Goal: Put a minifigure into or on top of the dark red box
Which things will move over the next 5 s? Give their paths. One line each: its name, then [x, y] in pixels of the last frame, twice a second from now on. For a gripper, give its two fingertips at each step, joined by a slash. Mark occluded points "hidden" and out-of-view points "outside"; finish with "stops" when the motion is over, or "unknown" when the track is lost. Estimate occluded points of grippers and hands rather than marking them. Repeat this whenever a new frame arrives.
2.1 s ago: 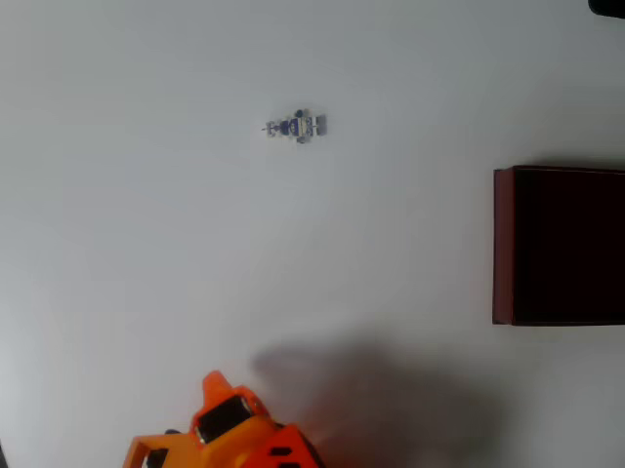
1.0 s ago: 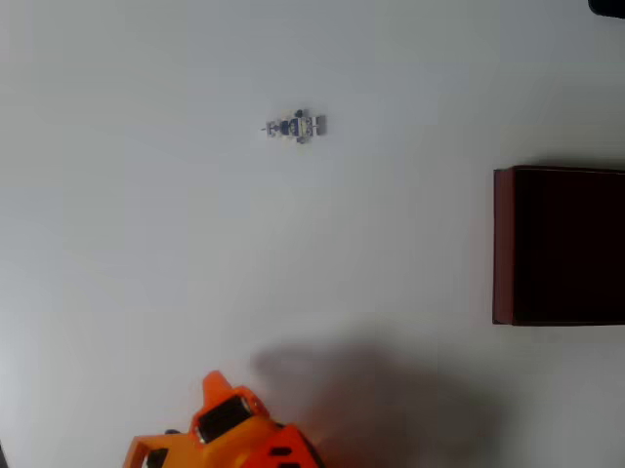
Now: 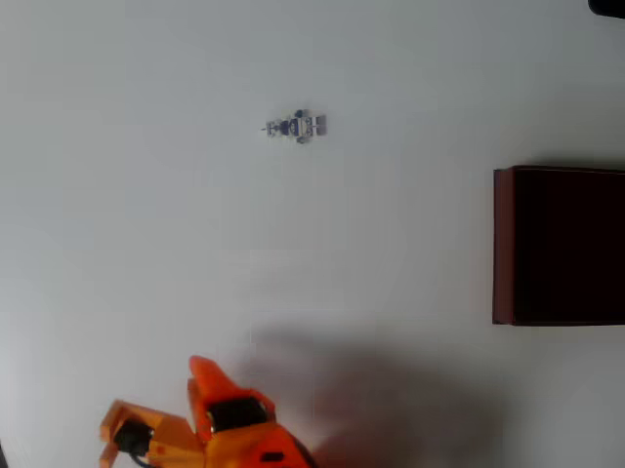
gripper: [195, 377]/[197, 363] [225, 346]/[212, 301] [286, 285]/[276, 237] [305, 238]/[296, 195] [304, 201]/[297, 158] [313, 180]/[311, 138] [312, 159]/[314, 116] [288, 148]/[285, 108] [303, 152]/[301, 113] [307, 142]/[305, 103] [312, 150]/[311, 113]

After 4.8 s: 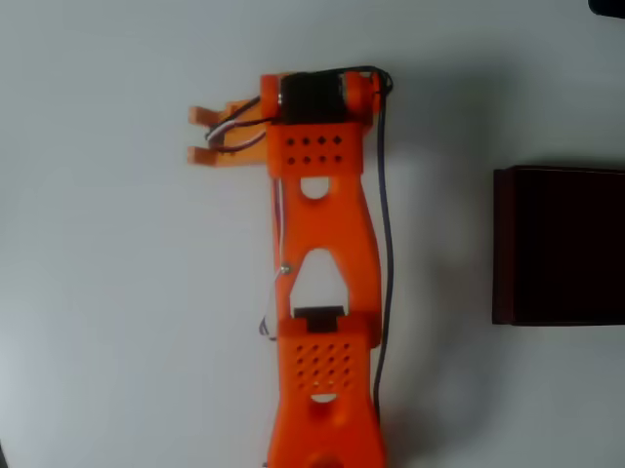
gripper: [307, 149]/[305, 111] [316, 149]/[316, 114] [316, 147]/[316, 137] [332, 165]/[332, 154] [519, 296]/[528, 288] [558, 298]/[568, 295] [562, 284]/[599, 265] [359, 286]/[375, 247] [230, 354]/[227, 346] [212, 376]/[211, 375] [213, 382]/[213, 382]

